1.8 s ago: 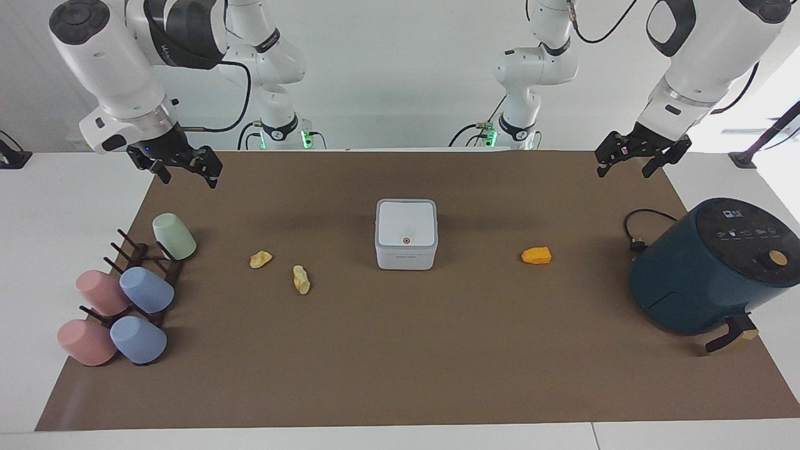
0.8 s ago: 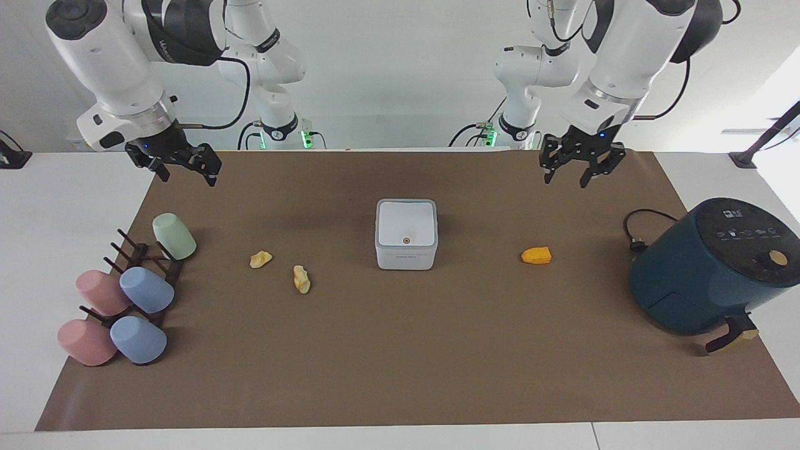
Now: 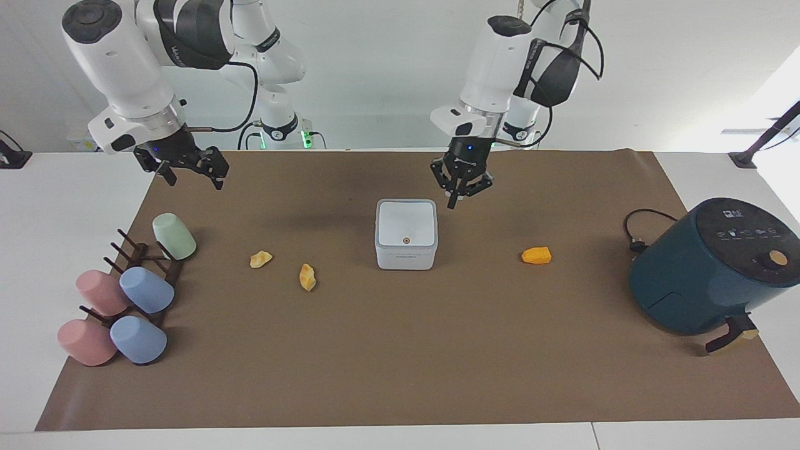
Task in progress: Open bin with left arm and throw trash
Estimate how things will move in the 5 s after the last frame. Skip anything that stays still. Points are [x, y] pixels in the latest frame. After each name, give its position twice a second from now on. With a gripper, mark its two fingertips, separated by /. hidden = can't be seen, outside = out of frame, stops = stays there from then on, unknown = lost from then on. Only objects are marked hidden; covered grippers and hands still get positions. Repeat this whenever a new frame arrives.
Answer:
white bin lid: [406, 222] [406, 222] [406, 222] [406, 214] [406, 203] [406, 195] stops
small yellow food scrap: [260, 259] [260, 259] [260, 259] [260, 259] [260, 259] [259, 259] [264, 257] [333, 233] hidden hidden hidden
robot's left gripper: [452, 207]/[453, 208] [411, 237]/[411, 237] [404, 240]/[404, 240] [426, 216]/[426, 216] [489, 210]/[492, 210] [548, 205]/[582, 203] [592, 174]/[633, 172] [590, 195]/[631, 194] [557, 248]/[594, 247] [528, 259]/[561, 259] [524, 259]/[554, 258]
robot's right gripper: [175, 183]/[218, 186] [190, 198]/[231, 200] [220, 230]/[257, 231] [235, 245]/[269, 245] [248, 260]/[281, 258] [255, 258]/[274, 256] [258, 255]/[261, 255] [339, 226]/[341, 226] [416, 219]/[419, 220] [409, 209]/[429, 218] [354, 242]/[382, 244]

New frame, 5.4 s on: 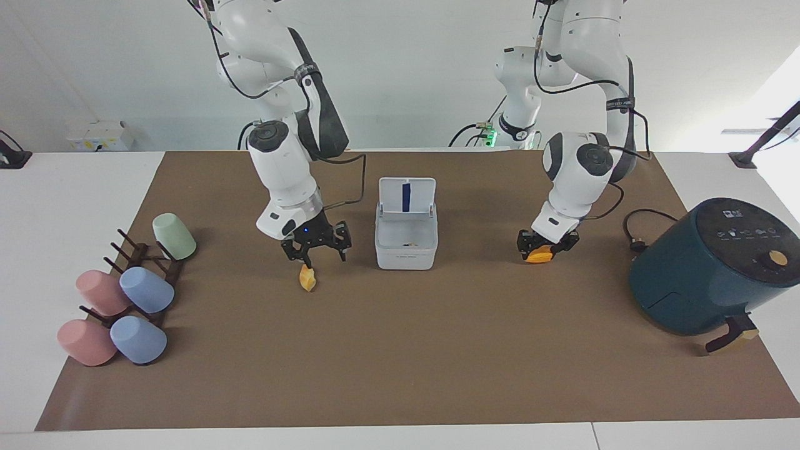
long yellow food scrap: [308, 278] [308, 278] [306, 278] [304, 274] [333, 256] [379, 236] [406, 230] stops
orange food scrap: [539, 255] [499, 232] [437, 222] [399, 227] [390, 233] stops
robot's left gripper: [526, 259]/[549, 258] [490, 237]/[514, 233] [413, 228]/[437, 224] [394, 225]/[426, 221] [438, 212]/[472, 209] [514, 216]/[550, 214] [581, 196]/[620, 198] [601, 173]/[643, 174] [600, 165]/[641, 167] stops
robot's right gripper: [311, 266]/[342, 259] [284, 279]/[316, 270] [293, 280]/[314, 275] [301, 277]/[304, 276] [320, 252]/[325, 251] [395, 225]/[400, 226] [398, 216]/[418, 223] [351, 222]/[381, 230] [246, 203]/[286, 207] [172, 168]/[216, 169] [166, 173]/[210, 174]

